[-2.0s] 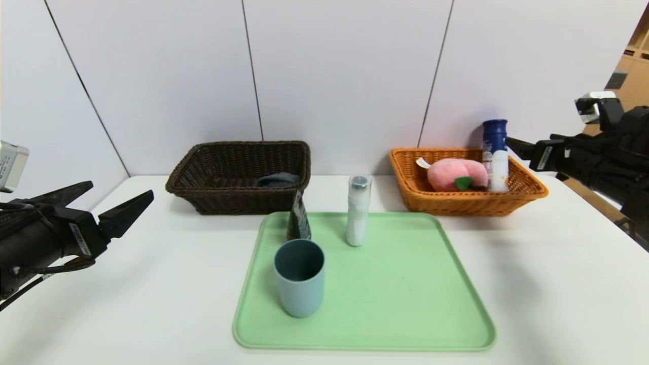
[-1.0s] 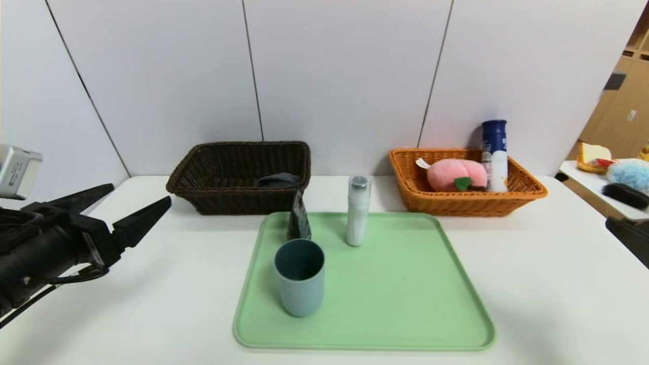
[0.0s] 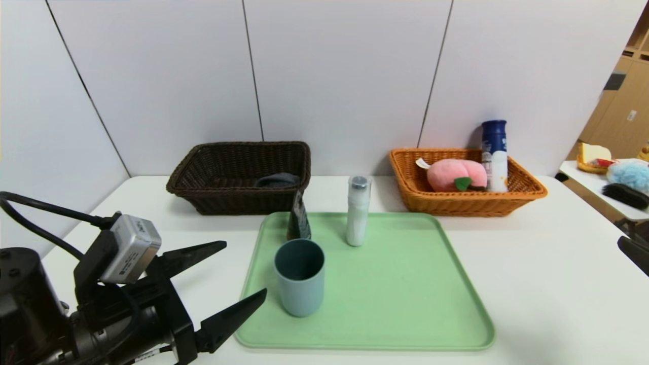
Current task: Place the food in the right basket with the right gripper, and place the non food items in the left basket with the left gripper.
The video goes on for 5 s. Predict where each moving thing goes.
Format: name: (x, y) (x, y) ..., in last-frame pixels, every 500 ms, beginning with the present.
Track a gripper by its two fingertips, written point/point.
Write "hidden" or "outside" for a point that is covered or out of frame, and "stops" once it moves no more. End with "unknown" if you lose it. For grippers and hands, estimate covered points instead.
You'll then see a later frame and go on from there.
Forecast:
blue-gray cup: (300, 278) (300, 275) (300, 272) (299, 271) (299, 271) (301, 273) (296, 261) (258, 204) (219, 156) (202, 143) (207, 150)
robot's left gripper: (220, 252)/(257, 297) (257, 247)/(294, 289) (270, 250)/(306, 289) (278, 255)/(314, 292) (287, 253)/(323, 292) (294, 250)/(330, 289) (303, 257)/(327, 283) (285, 210)/(311, 237) (209, 138)/(237, 151) (192, 131)/(218, 139) (202, 134)/(226, 140)

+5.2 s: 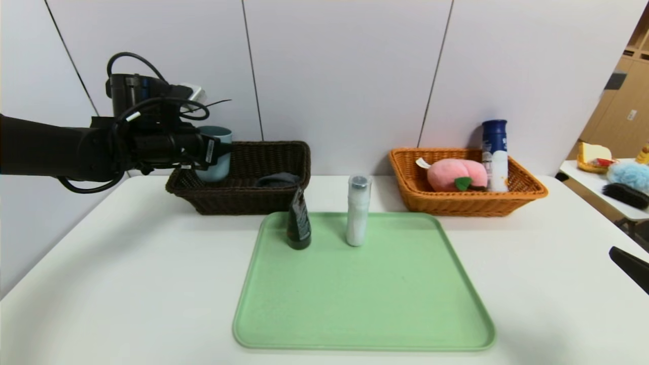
blue-gray cup: (212, 154) (214, 160) (211, 170) (212, 171) hidden (217, 171) stops
robot's left gripper: (206, 139)/(229, 146) (209, 147)/(232, 153) (206, 149)/(235, 156) (203, 128)/(239, 137) (214, 123)/(258, 133) (240, 175)/(289, 189) (257, 201)/(303, 212) (269, 218)/(312, 230) (279, 212)/(321, 223) (286, 216)/(316, 224) (296, 219)/(305, 221)
robot's right gripper: (617, 255)/outside (615, 261)/outside (613, 262)/outside (612, 264)/outside (610, 267)/outside stops

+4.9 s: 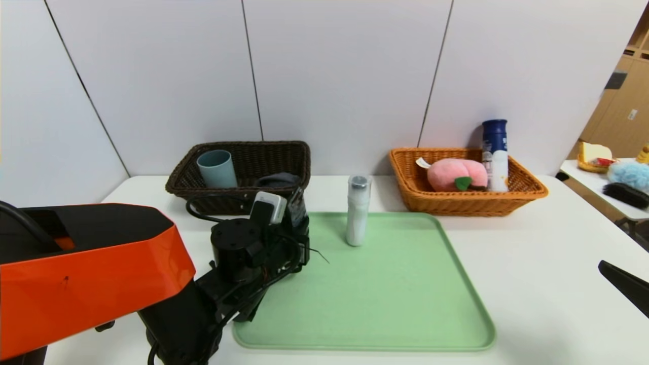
black cosmetic tube: (296, 219) (300, 213) (291, 172) (254, 120) (248, 128) (251, 155) (241, 172) (239, 173) hidden (239, 173) (239, 173)
robot's left gripper: (295, 218)/(307, 221) (297, 219)/(307, 222) (303, 183)/(315, 187) (248, 117)/(258, 119) (250, 136)/(259, 139) (253, 151)/(261, 155) (244, 139)/(268, 150) (273, 102)/(310, 116) (300, 140)/(345, 163) (319, 180)/(363, 207) (331, 207)/(372, 235)
robot's right gripper: (607, 270)/outside (607, 269)/outside (607, 268)/outside (608, 267)/outside (612, 267)/outside (615, 268)/outside (616, 268)/outside (617, 270)/outside (618, 273)/outside (617, 276)/outside (612, 283)/outside

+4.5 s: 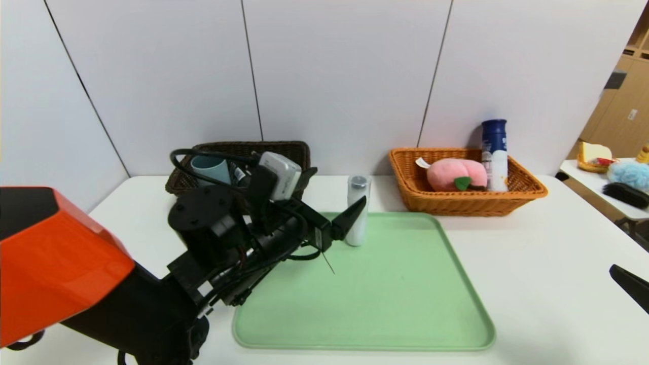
white bottle with clear cap: (358, 211) (358, 211) (358, 211) (357, 211) (355, 210) (353, 206) (354, 198) (351, 176) (302, 135) (264, 125) (256, 131)
robot's left gripper: (317, 176)/(362, 203) (331, 207)/(372, 235) (338, 204)/(378, 229) (338, 197)/(375, 219) (338, 194)/(376, 215) (349, 199)/(367, 209) (352, 200)/(363, 206) (350, 179)/(362, 185) (298, 136)/(310, 142) (251, 127)/(262, 130) (252, 133)/(262, 136)
robot's right gripper: (617, 275)/outside (612, 282)/outside (611, 285)/outside (612, 283)/outside (611, 285)/outside (613, 285)/outside (614, 285)/outside (614, 287)/outside (614, 289)/outside (617, 290)/outside (618, 297)/outside

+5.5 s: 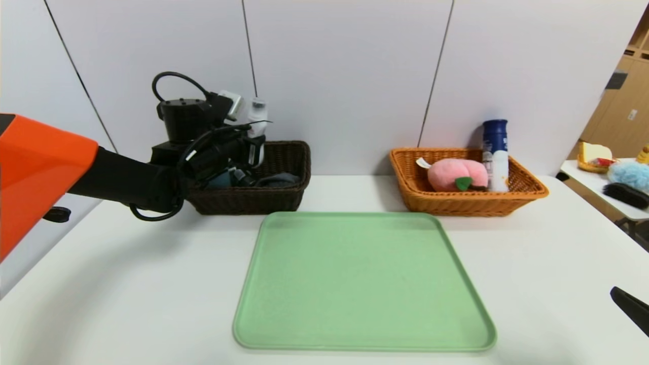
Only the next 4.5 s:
white bottle with clear cap: (256, 133) (274, 154) stops
robot's left gripper: (252, 134)/(263, 138) (242, 125)/(269, 134) (205, 94)/(244, 106) (70, 137)/(135, 151) outside/(41, 300) outside outside outside outside outside
robot's right gripper: (619, 296)/outside (620, 296)/outside (630, 287)/outside outside outside outside outside outside outside outside

